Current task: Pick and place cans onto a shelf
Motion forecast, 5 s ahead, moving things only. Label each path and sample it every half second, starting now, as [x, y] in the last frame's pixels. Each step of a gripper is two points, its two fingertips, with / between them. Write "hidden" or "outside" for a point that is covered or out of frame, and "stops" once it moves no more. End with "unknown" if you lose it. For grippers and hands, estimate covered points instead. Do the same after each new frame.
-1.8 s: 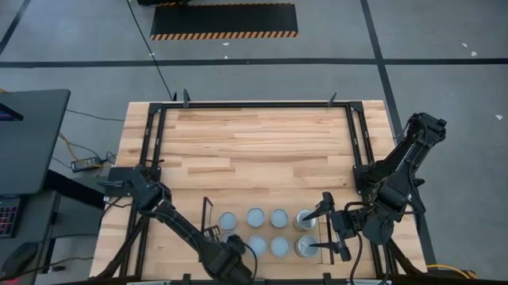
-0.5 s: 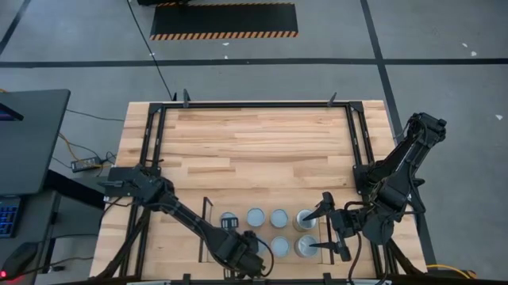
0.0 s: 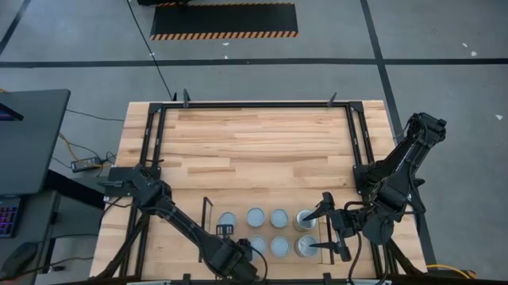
robot's left gripper: [226, 255]/[226, 255] [226, 248]/[226, 248] [227, 247]/[227, 247] [229, 249]/[229, 249] [228, 245]/[228, 245] [227, 244]/[227, 244] [250, 247]/[250, 247] [261, 245]/[261, 245] [255, 245]/[255, 245] [254, 247]/[254, 247] [259, 243]/[259, 243]

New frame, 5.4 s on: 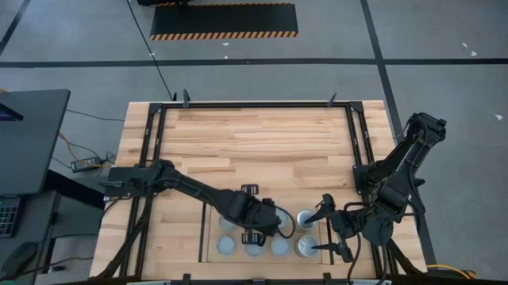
robot's left gripper: [255, 215]/[255, 215] [256, 213]/[256, 213] [252, 212]/[252, 212] [250, 212]/[250, 212] [281, 221]/[281, 221] [281, 218]/[281, 219] [279, 215]/[279, 215] [277, 216]/[277, 216] [275, 244]/[275, 244] [273, 237]/[273, 237] [267, 196]/[267, 196]
robot's right gripper: [311, 248]/[305, 223] [311, 248]/[305, 223] [311, 248]/[305, 223] [311, 248]/[305, 223] [312, 246]/[306, 222] [311, 243]/[306, 220] [310, 243]/[305, 221] [310, 243]/[305, 221] [310, 243]/[305, 221] [298, 238]/[294, 214] [284, 227]/[277, 203]

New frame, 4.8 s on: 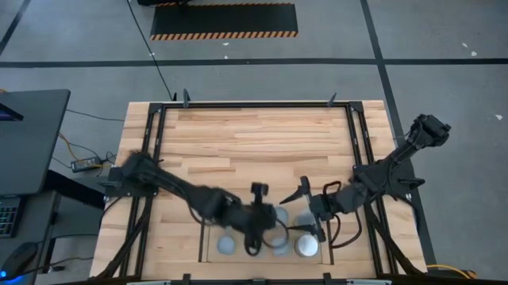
robot's left gripper: [275, 215]/[275, 216] [244, 168]/[244, 169] [211, 148]/[211, 148] [195, 153]/[195, 153] [200, 167]/[200, 167] stops
robot's right gripper: [286, 229]/[281, 204] [275, 211]/[268, 189] [290, 157]/[289, 151] [322, 154]/[322, 152] [315, 160]/[315, 160] [314, 164]/[314, 163] stops

